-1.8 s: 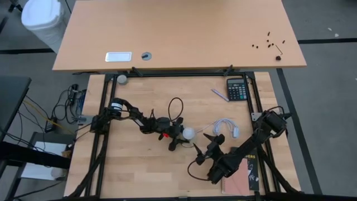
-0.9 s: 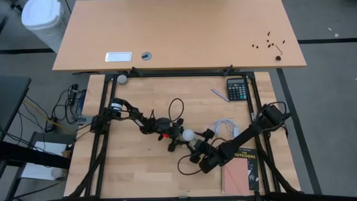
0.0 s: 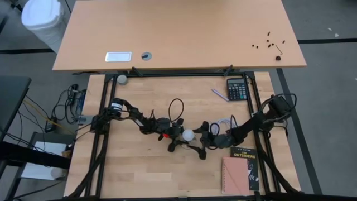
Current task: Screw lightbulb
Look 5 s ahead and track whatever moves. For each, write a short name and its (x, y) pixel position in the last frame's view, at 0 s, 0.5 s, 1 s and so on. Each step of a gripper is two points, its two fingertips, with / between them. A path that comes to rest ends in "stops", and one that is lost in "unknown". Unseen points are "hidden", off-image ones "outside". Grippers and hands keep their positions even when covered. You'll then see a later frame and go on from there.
robot's right gripper: (187, 145)/(189, 131) (184, 144)/(184, 133) (184, 143)/(184, 133) (184, 142)/(184, 134) (185, 140)/(187, 132) (181, 141)/(185, 134) (182, 137)/(188, 132) (181, 134)/(187, 129) (184, 145)/(190, 131) (192, 142)/(194, 128) (188, 144)/(189, 129)

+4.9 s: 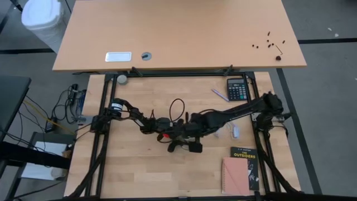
robot's right gripper: (190, 143)/(191, 129) (185, 146)/(185, 132) (185, 143)/(185, 131) (186, 142)/(186, 133) (185, 141)/(189, 133) (184, 138)/(191, 132) (184, 139)/(192, 134) (182, 139)/(191, 131) (187, 144)/(188, 132) (190, 147)/(182, 137) (190, 148)/(181, 140)

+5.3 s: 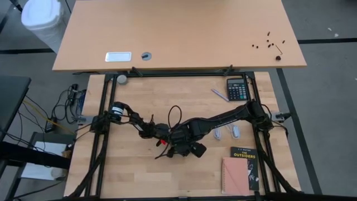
robot's right gripper: (189, 149)/(180, 140) (188, 148)/(181, 141) (188, 147)/(183, 138) (185, 150)/(185, 140) (180, 149)/(185, 140) (185, 150)/(187, 139) (189, 147)/(183, 137) stops

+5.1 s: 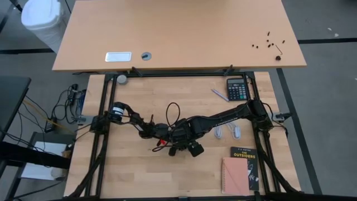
robot's right gripper: (189, 147)/(183, 136) (188, 146)/(183, 136) (188, 145)/(183, 137) (187, 146)/(183, 137) (183, 147)/(184, 138) (182, 148)/(185, 139) (178, 146)/(181, 134) (181, 144)/(185, 132) (182, 146)/(186, 133) (186, 148)/(189, 136) (186, 147)/(189, 136)

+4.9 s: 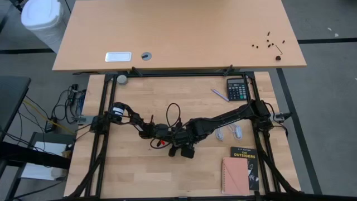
robot's right gripper: (186, 147)/(189, 136) (187, 146)/(189, 137) (189, 147)/(188, 137) (192, 143)/(184, 137) (191, 140)/(183, 133) (193, 145)/(187, 132) (185, 144)/(194, 132) (180, 140)/(193, 135) (182, 141)/(196, 137) (181, 140)/(193, 137) (182, 140)/(192, 137)

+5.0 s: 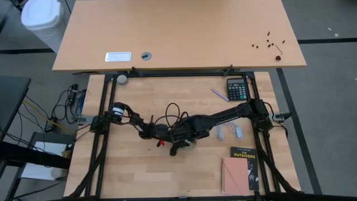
robot's right gripper: (182, 140)/(192, 137) (184, 139)/(193, 136) (185, 139)/(193, 135) (190, 142)/(187, 133) (190, 143)/(187, 132) (183, 142)/(182, 127) (182, 138)/(193, 130) (191, 141)/(201, 135) (194, 144)/(202, 136) (188, 138)/(195, 130) (199, 137)/(206, 129)

